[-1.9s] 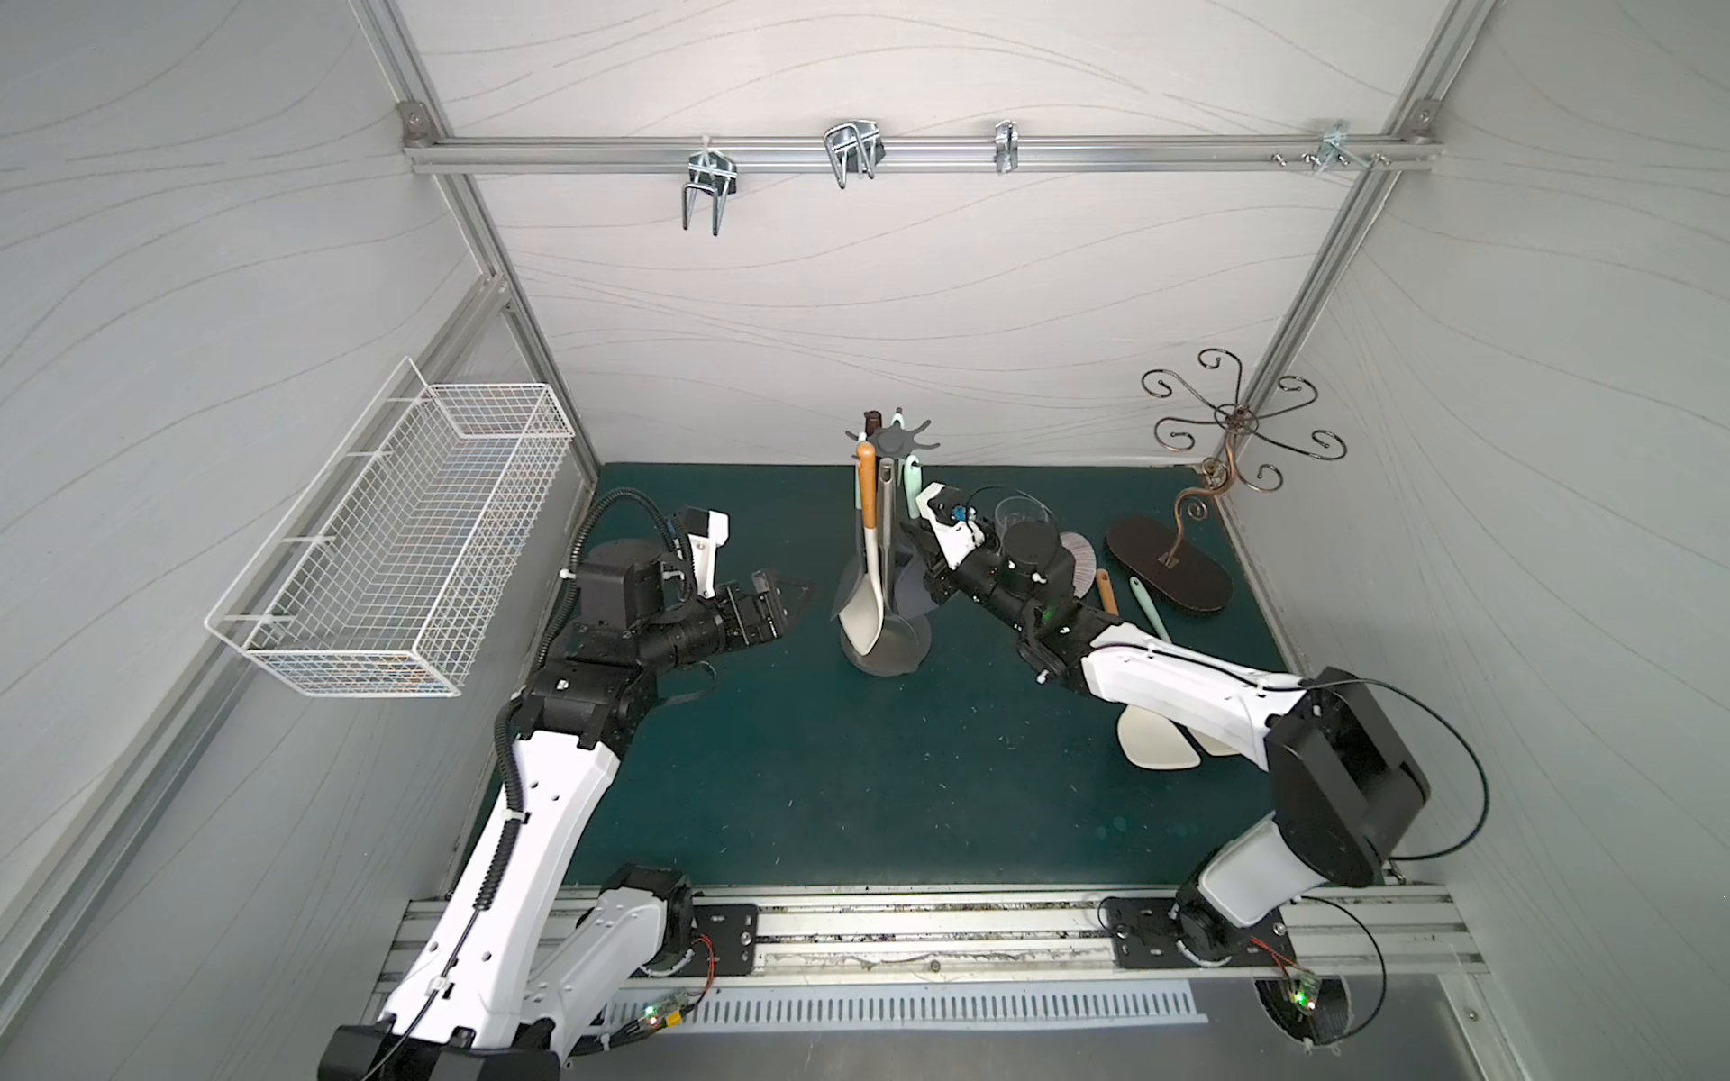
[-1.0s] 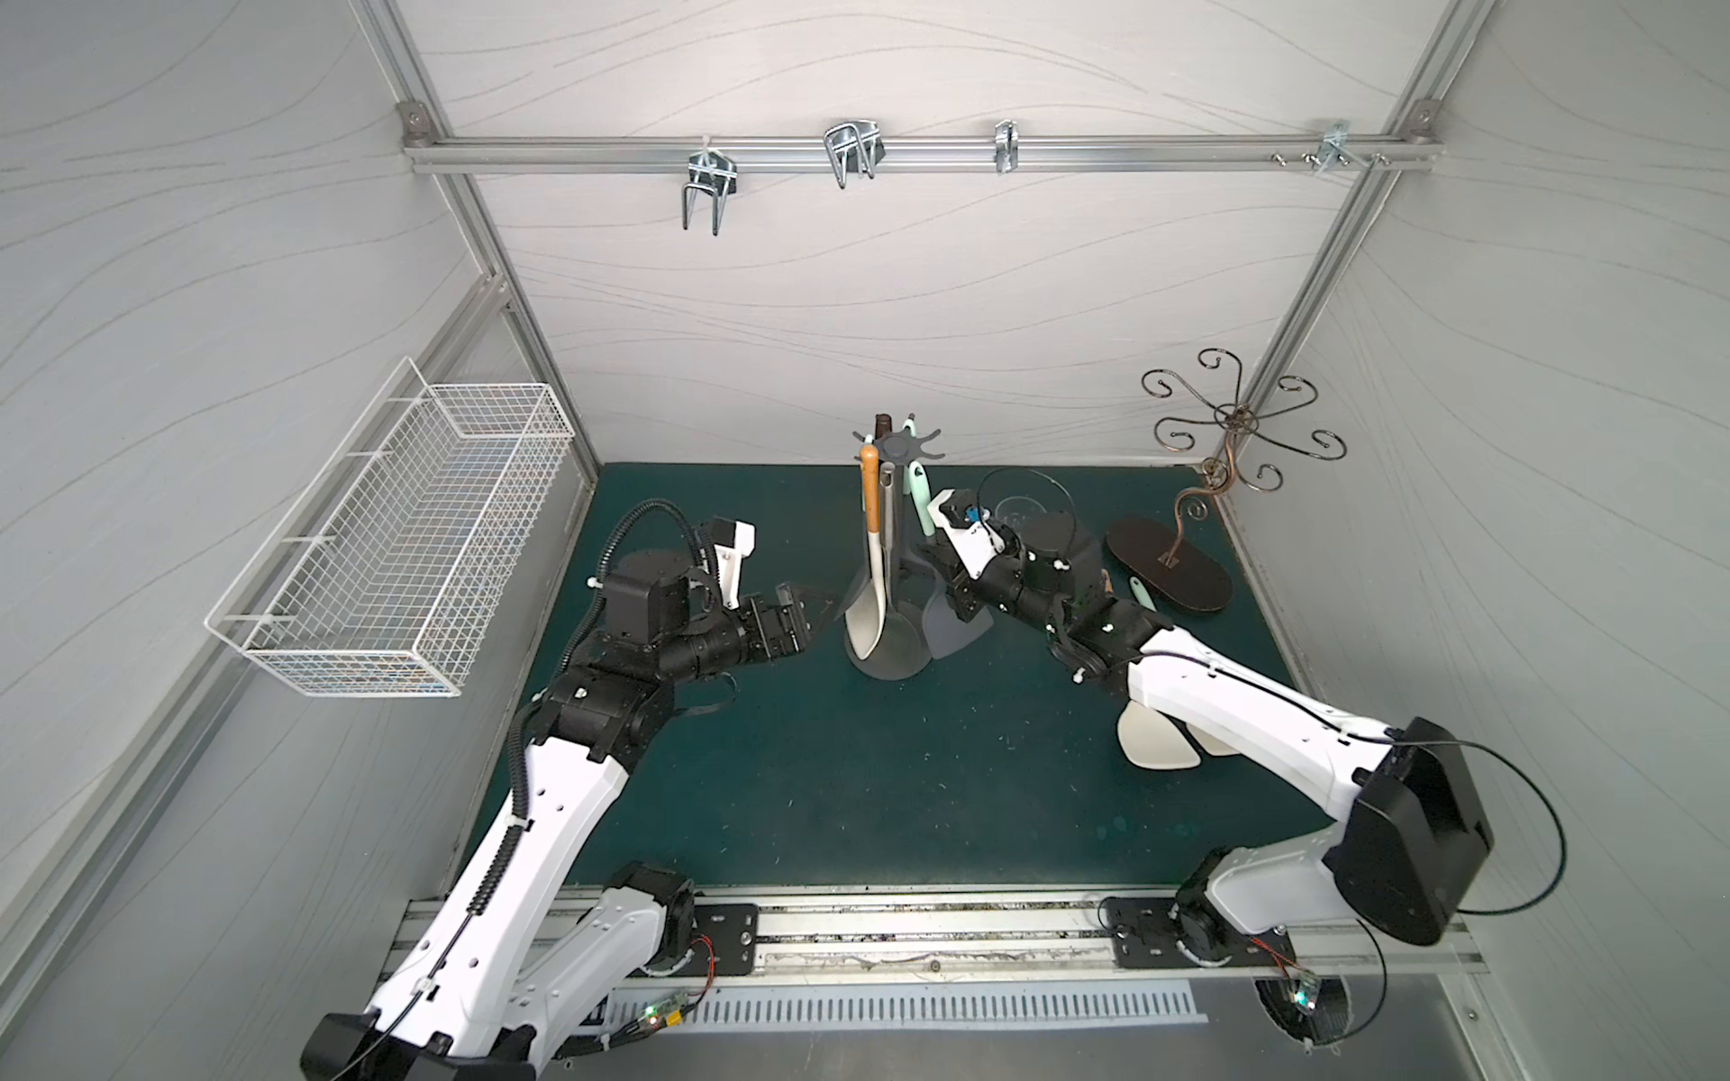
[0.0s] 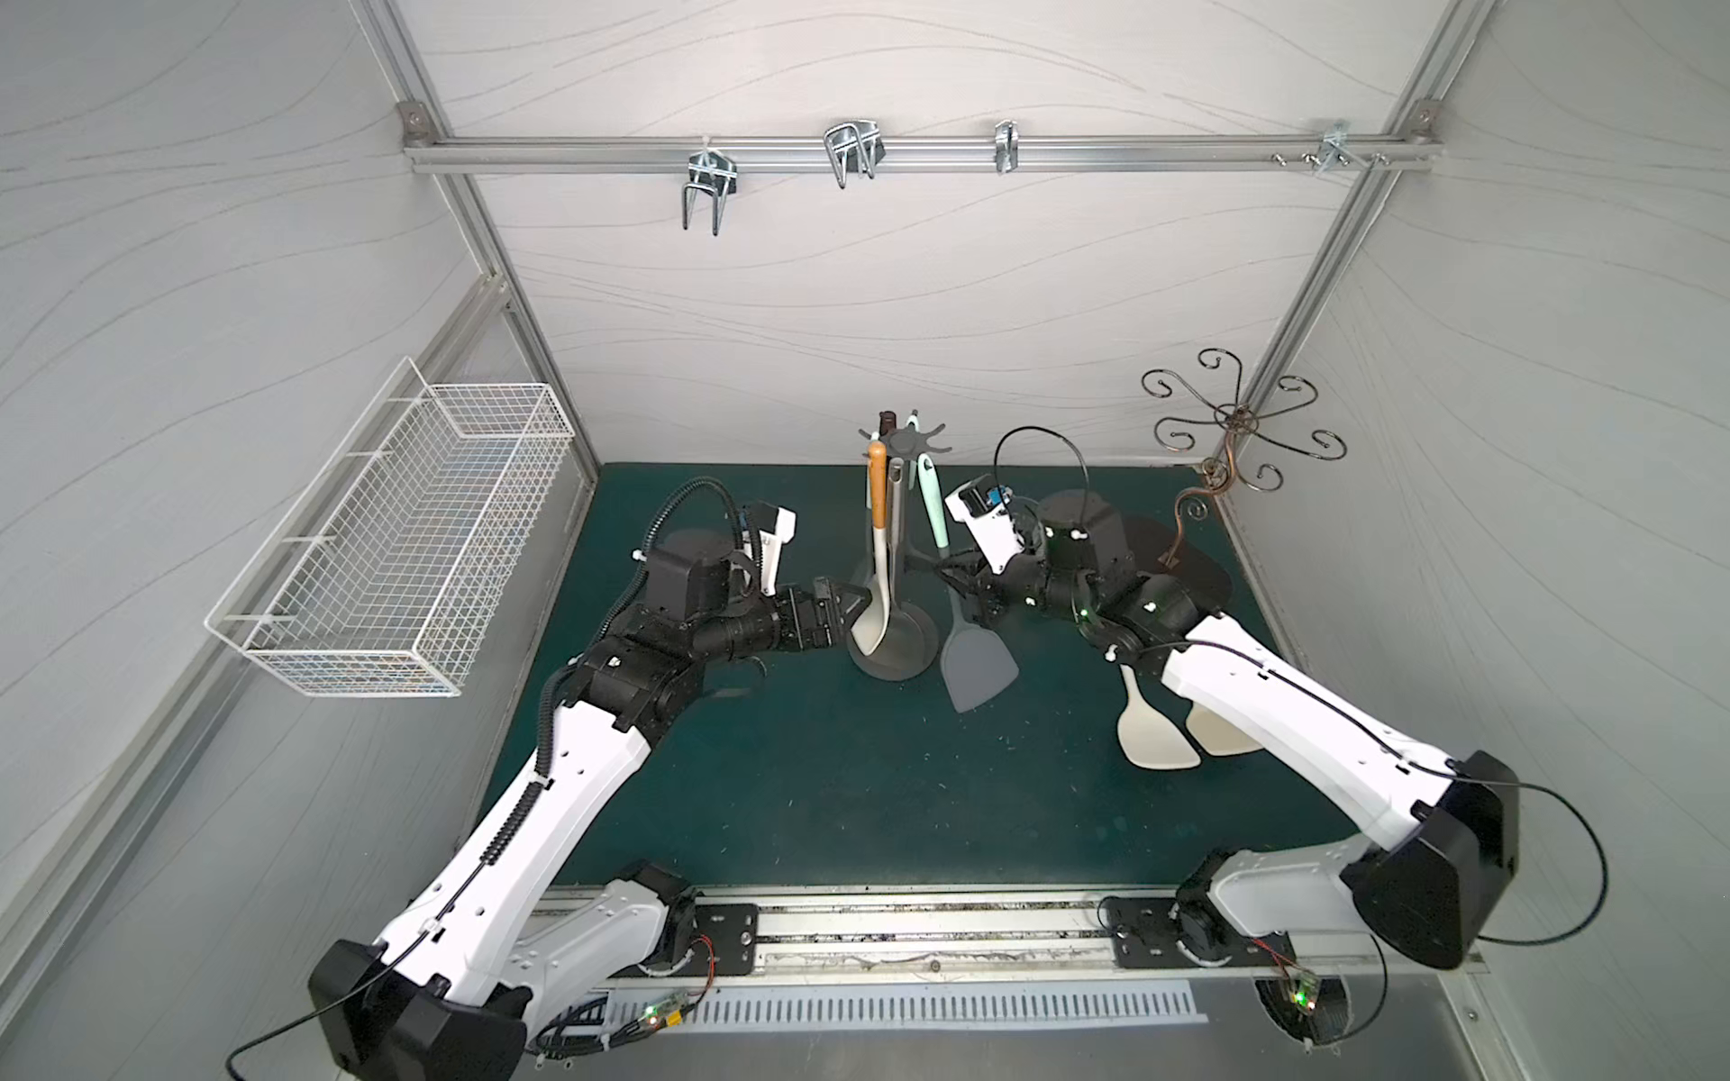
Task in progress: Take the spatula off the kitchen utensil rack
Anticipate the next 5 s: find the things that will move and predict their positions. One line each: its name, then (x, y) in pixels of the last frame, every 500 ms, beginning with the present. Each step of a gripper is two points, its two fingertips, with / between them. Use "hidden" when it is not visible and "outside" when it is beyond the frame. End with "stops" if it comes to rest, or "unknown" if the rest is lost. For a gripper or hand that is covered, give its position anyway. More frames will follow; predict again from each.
grey spatula with mint handle: (965, 608) (989, 630) (1016, 633) (1036, 636) (1022, 640) (1010, 634) (1013, 628) (1028, 628) (1046, 619) (1061, 629) (1096, 665)
steel spatula: (898, 540) (898, 540) (898, 540) (898, 540) (900, 540) (907, 540) (916, 540) (926, 541) stops
cream spatula with wooden handle: (873, 559) (876, 559) (874, 559) (875, 559) (880, 559) (886, 558) (897, 558) (906, 559) stops
left gripper: (873, 600)/(862, 586) (878, 597)/(868, 584) (878, 599)/(868, 585) (880, 601)/(869, 588) (887, 607)/(876, 594) (893, 612)/(882, 599) (896, 614)/(885, 601) (900, 617)/(889, 603) (901, 624)/(890, 608) (905, 638)/(895, 622) (917, 668)/(910, 650)
right gripper: (938, 568)/(951, 559) (951, 578)/(965, 568) (966, 574)/(979, 563) (976, 572)/(987, 561) (964, 578)/(975, 568) (959, 572)/(972, 561) (966, 565)/(980, 554) (979, 563)/(993, 552) (993, 555)/(1007, 544) (1005, 562)/(1018, 551) (1041, 591)/(1055, 578)

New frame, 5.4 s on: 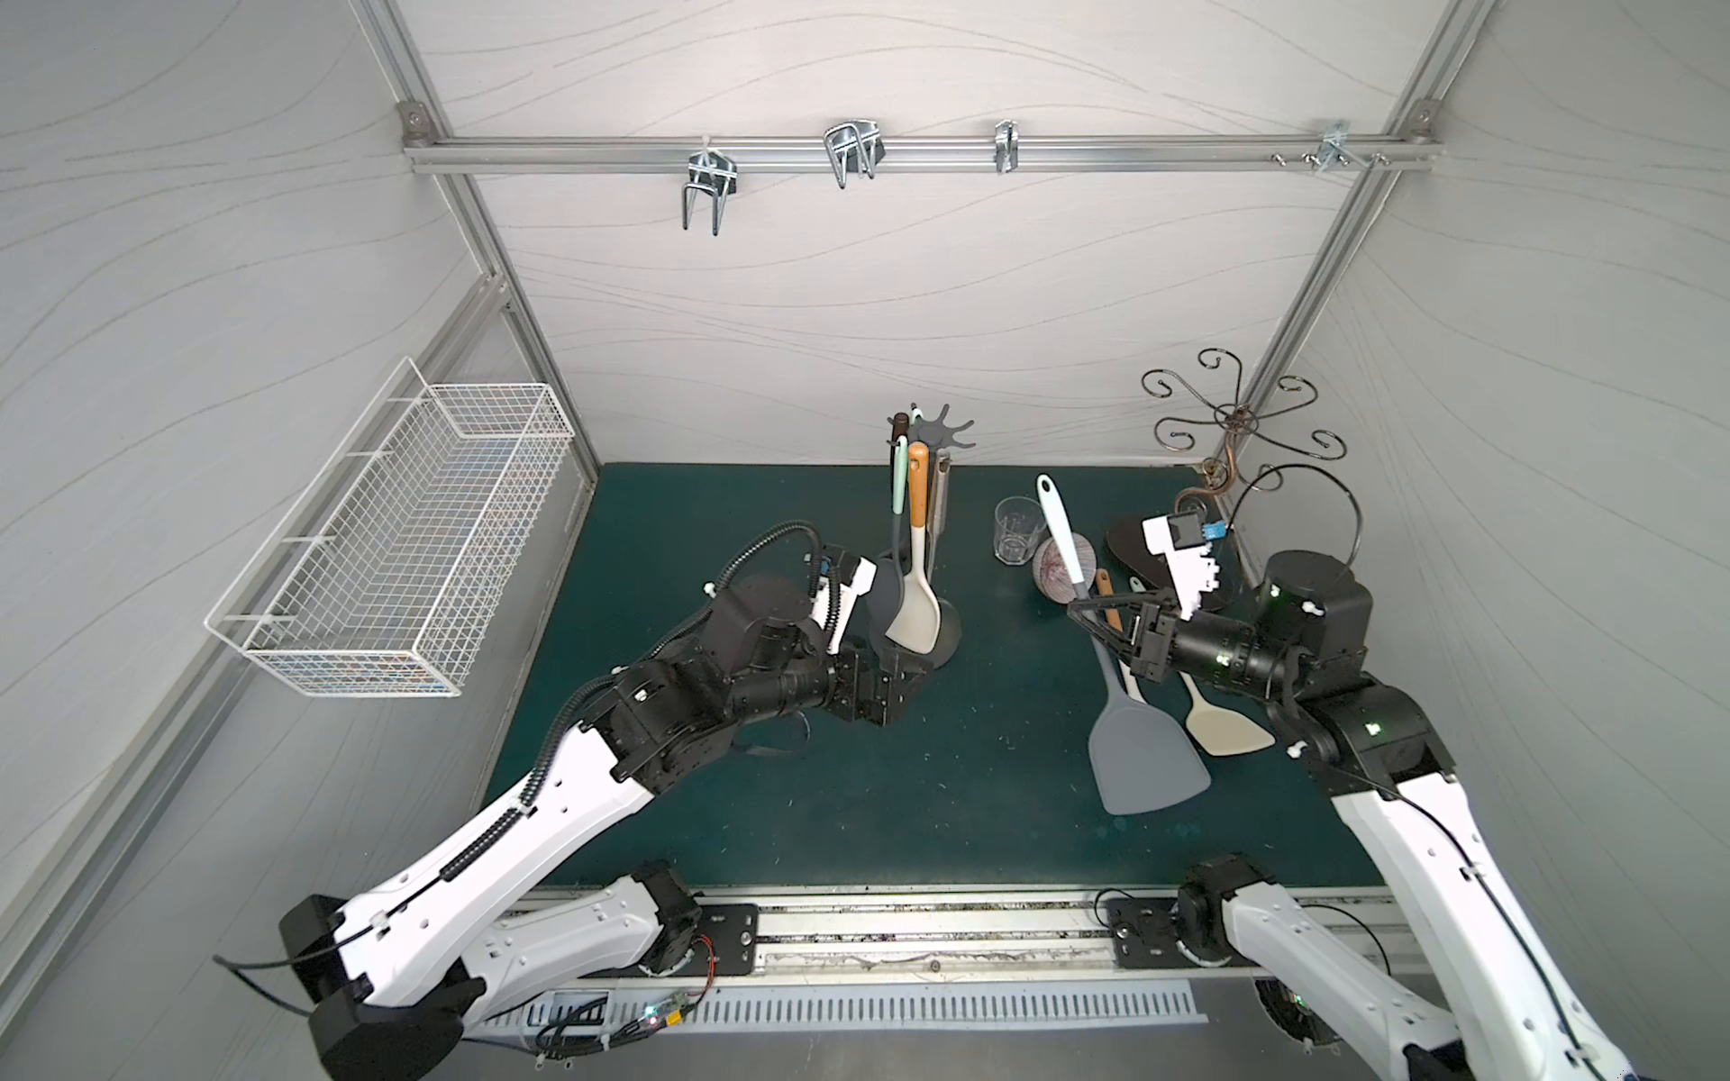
grey spatula with mint handle: (1124, 695) (1099, 708) (1071, 715) (1054, 709) (1054, 689) (1055, 675) (1057, 674) (1057, 684) stops
left gripper: (927, 692)/(922, 673) (927, 689)/(921, 671) (915, 683)/(910, 666) (908, 678)/(903, 662) (909, 678)/(904, 662) (911, 677)/(905, 661) (911, 676)/(905, 659) (911, 676)/(905, 659) (909, 676)/(903, 660) (898, 680)/(890, 664) (873, 695)/(865, 677)
right gripper: (1071, 613)/(1084, 600) (1054, 635)/(1067, 623) (1039, 654)/(1052, 644) (1033, 659)/(1046, 651) (1038, 646)/(1051, 638) (1040, 638)/(1053, 629) (1041, 634)/(1055, 625) (1034, 637)/(1050, 627) (1034, 638)/(1053, 619) (1044, 627)/(1060, 604) (1056, 626)/(1072, 602)

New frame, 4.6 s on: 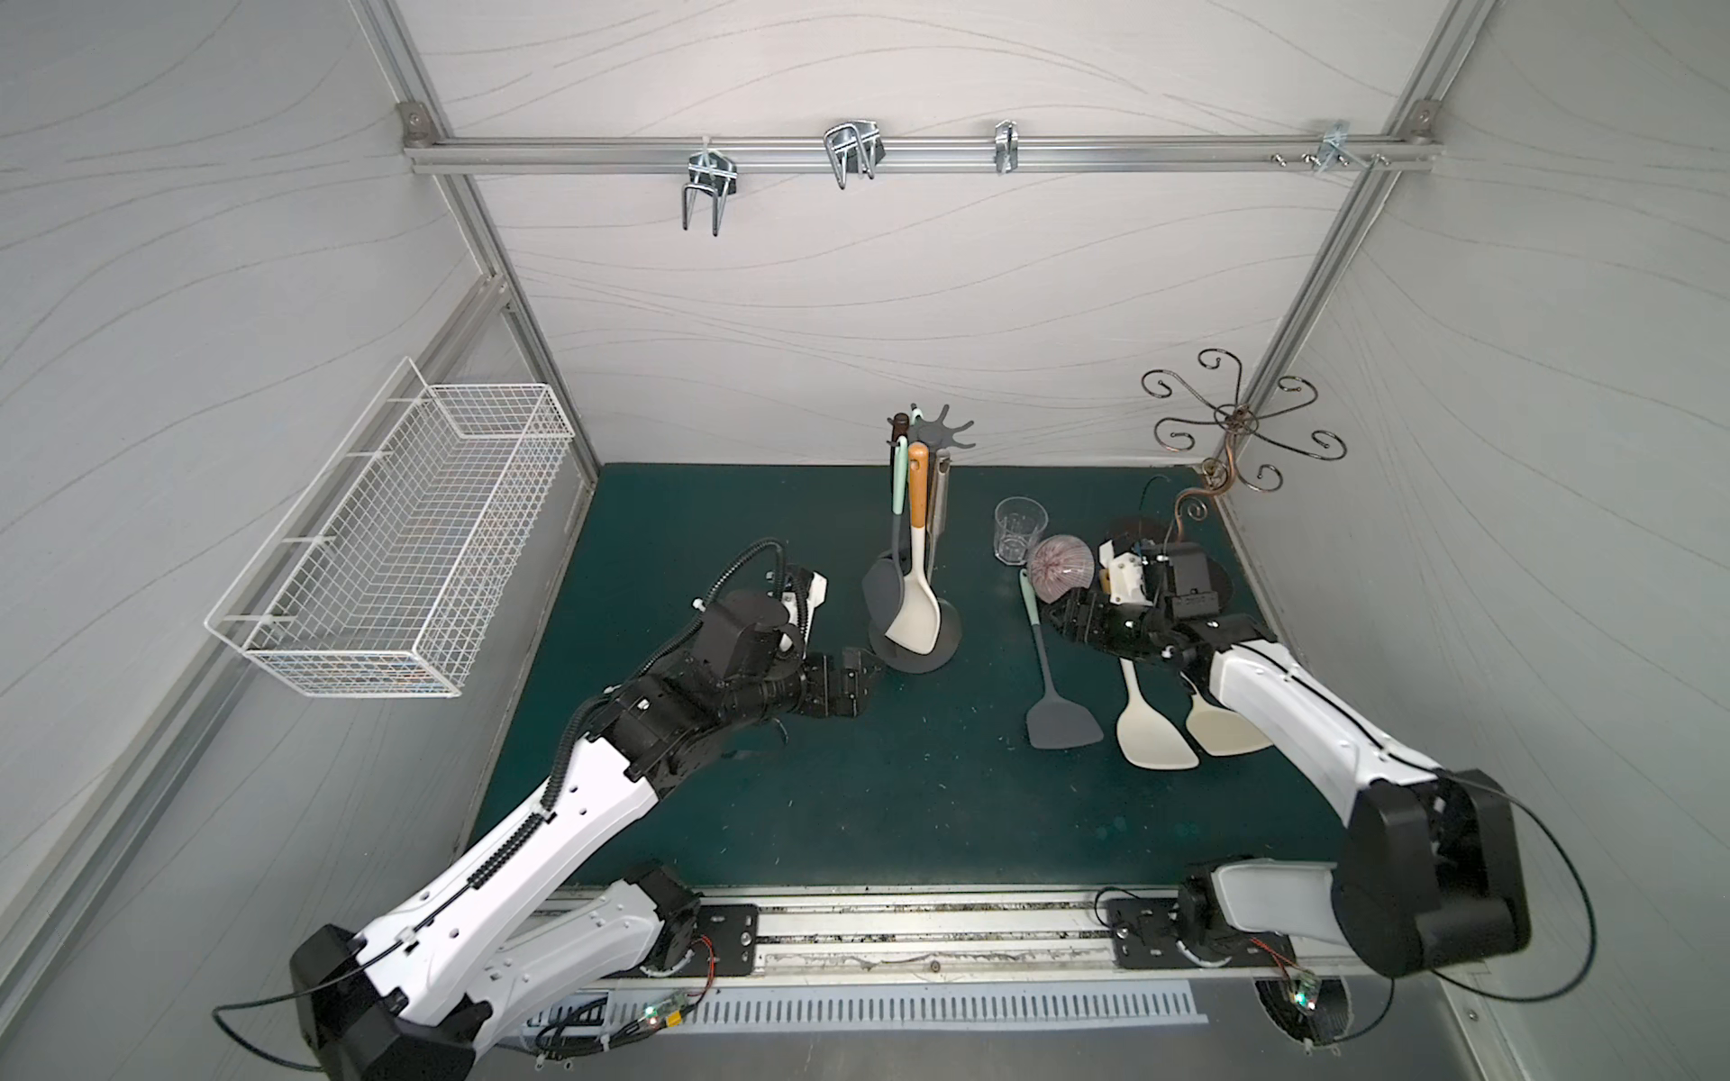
left gripper: (895, 681)/(887, 665) (865, 700)/(857, 681) (848, 704)/(839, 689) (851, 675)/(840, 661) (849, 638)/(838, 625) (849, 619)/(838, 608) stops
right gripper: (1046, 624)/(1062, 600) (1060, 627)/(1076, 603) (1051, 633)/(1067, 610) (1009, 627)/(1027, 606) (954, 598)/(977, 579) (935, 573)/(962, 554) (929, 570)/(956, 551) (923, 569)/(949, 552) stops

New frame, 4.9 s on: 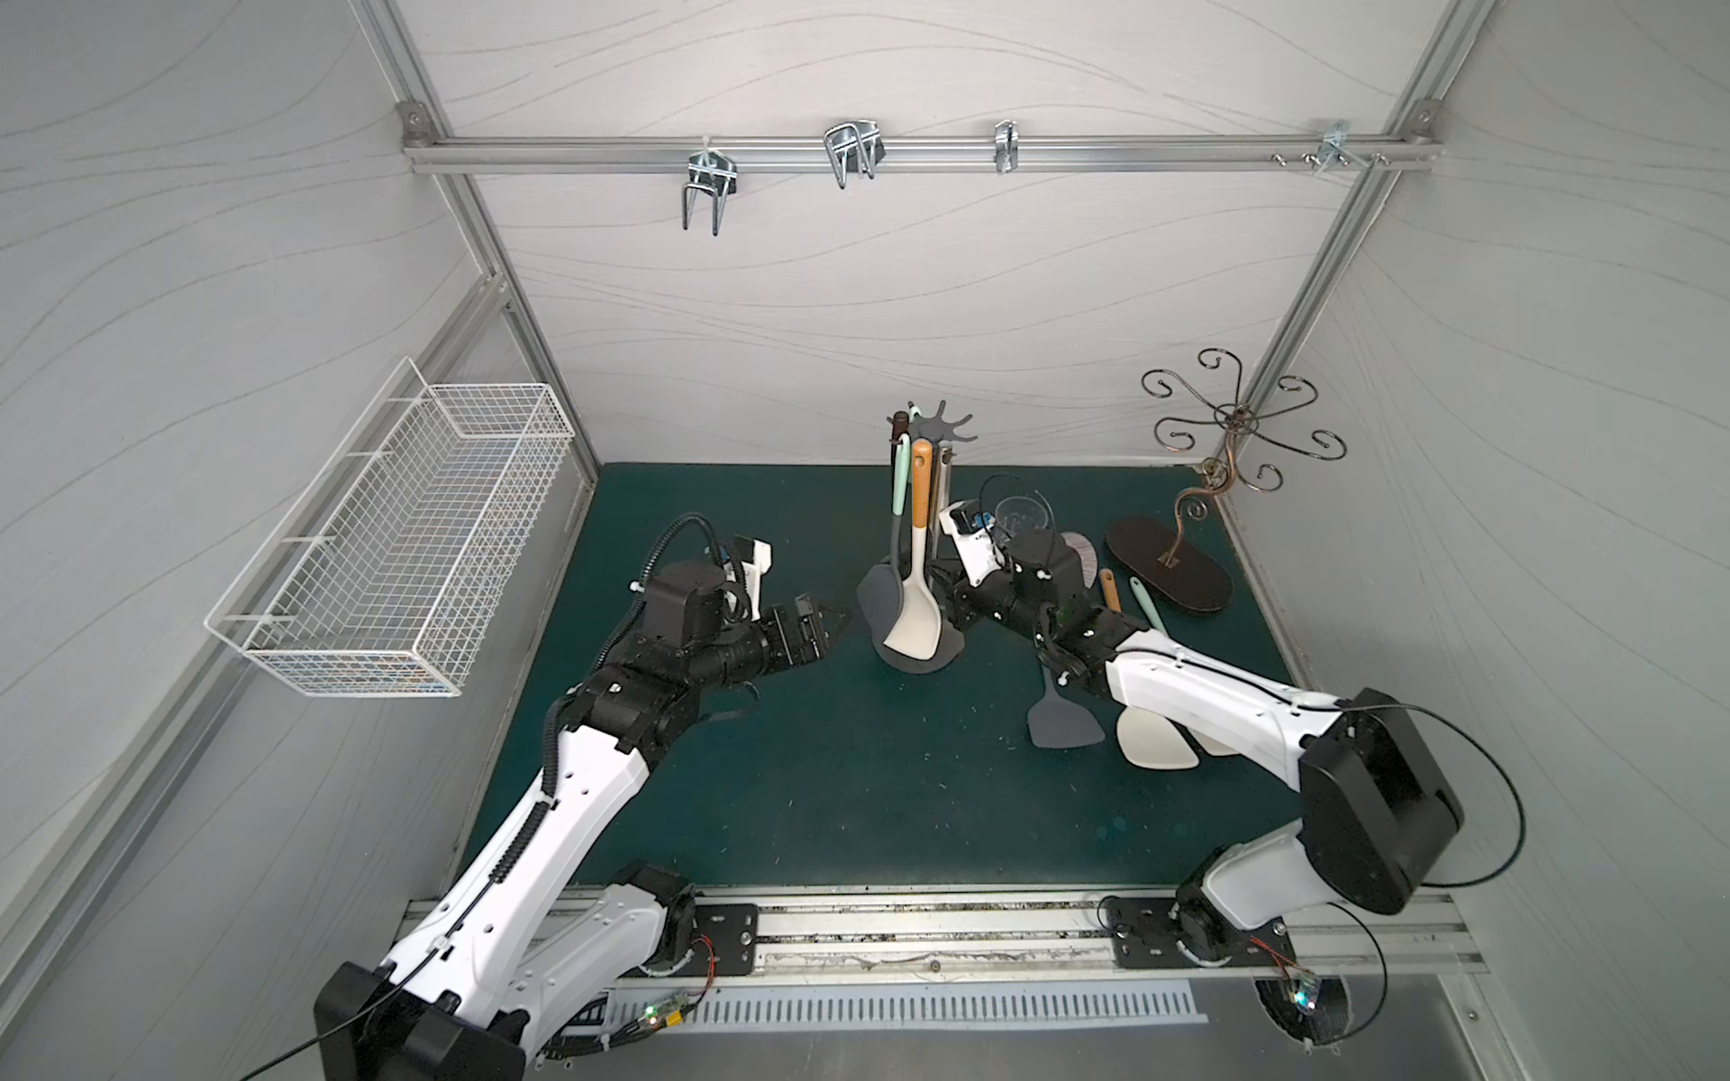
steel spatula: (938, 568) (949, 581) (951, 589) (960, 599) (970, 610) (978, 622) (983, 636) (989, 645) (994, 653) (1002, 658) (1008, 663)
right gripper: (930, 573)/(946, 565) (938, 576)/(954, 568) (938, 578)/(954, 570) (944, 582)/(960, 574) (954, 588)/(970, 579) (961, 596)/(977, 588) (965, 604)/(981, 596) (967, 608)/(984, 600) (972, 615)/(989, 605) (978, 619)/(994, 608) (984, 623)/(1000, 613)

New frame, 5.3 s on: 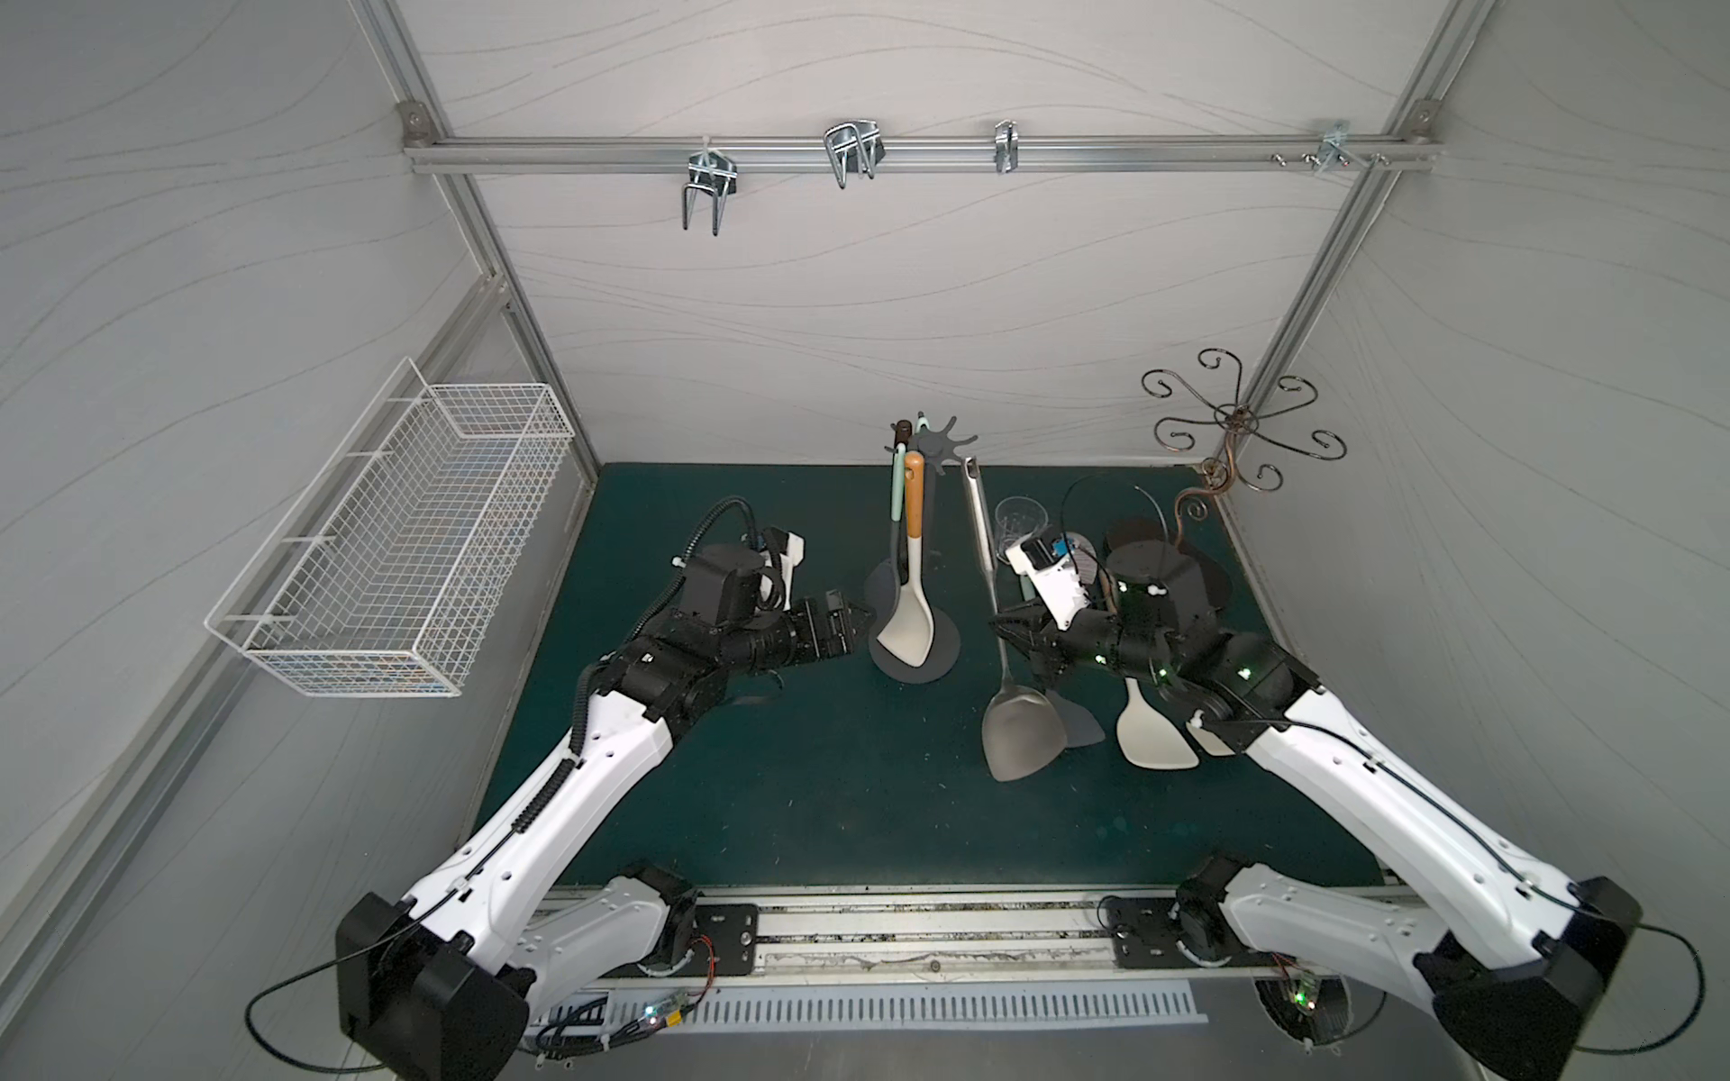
steel spatula: (1008, 665) (1019, 654) (1060, 640) (1036, 668) (1014, 693) (1004, 708) (997, 710) stops
left gripper: (876, 616)/(865, 603) (892, 630)/(881, 616) (927, 646)/(916, 627) (897, 641)/(886, 625) (869, 637)/(858, 623) (852, 632)/(841, 619) stops
right gripper: (989, 627)/(1006, 616) (1008, 616)/(1025, 605) (1054, 605)/(1071, 595) (1029, 616)/(1043, 605) (1004, 628)/(1019, 618) (987, 643)/(1003, 638) (977, 645)/(993, 643) (972, 653)/(989, 651) (969, 657)/(989, 654) (969, 654)/(993, 650) (978, 626)/(1001, 613)

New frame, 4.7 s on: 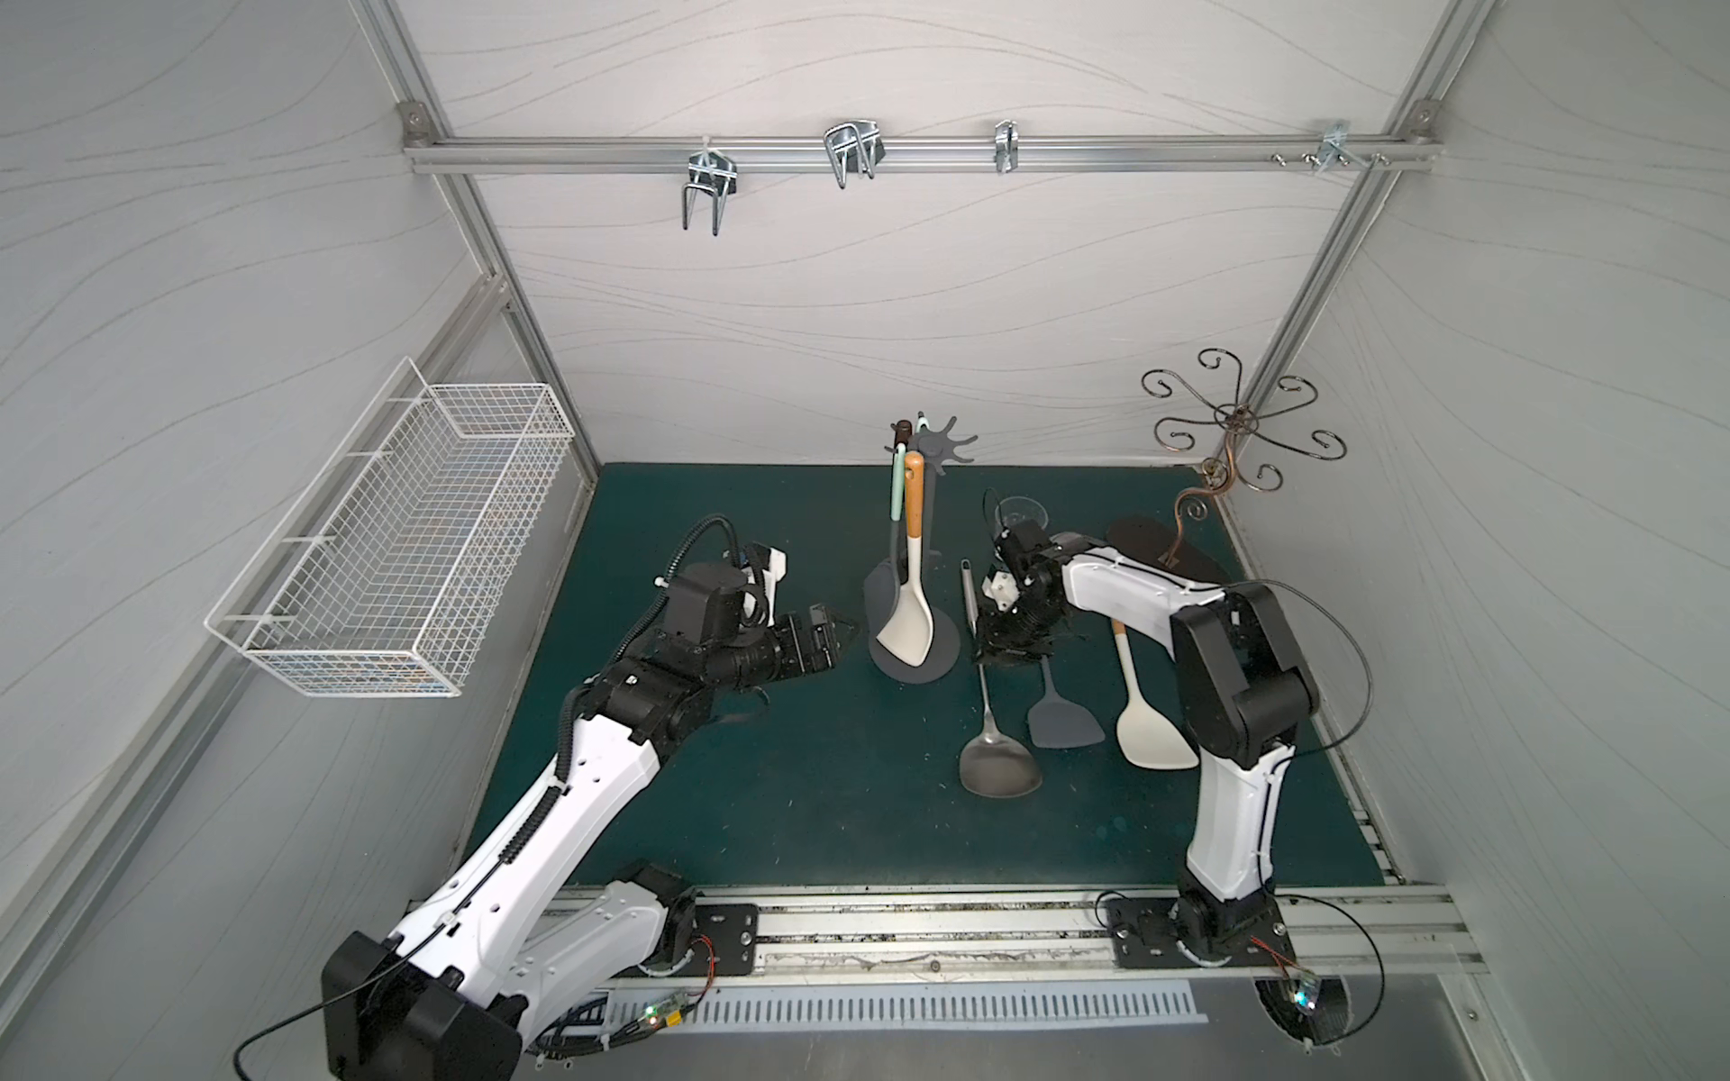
cream spatula with wooden handle: (908, 570) (908, 570) (908, 570) (908, 570) (908, 570) (908, 570) (908, 570) (907, 572) (905, 573) (905, 581) (880, 598)
left gripper: (857, 630)/(846, 619) (841, 627)/(830, 617) (799, 651)/(786, 644) (789, 678)/(775, 665) (848, 638)/(830, 628) (913, 600)/(889, 591) (932, 568)/(901, 565) (930, 555)/(905, 554) (927, 543)/(908, 543) (922, 546)/(905, 546) (899, 561)/(882, 559)
right gripper: (970, 651)/(995, 646) (984, 609)/(1006, 592) (1021, 615)/(1041, 598) (1051, 630)/(1068, 614) (1050, 620)/(1066, 604) stops

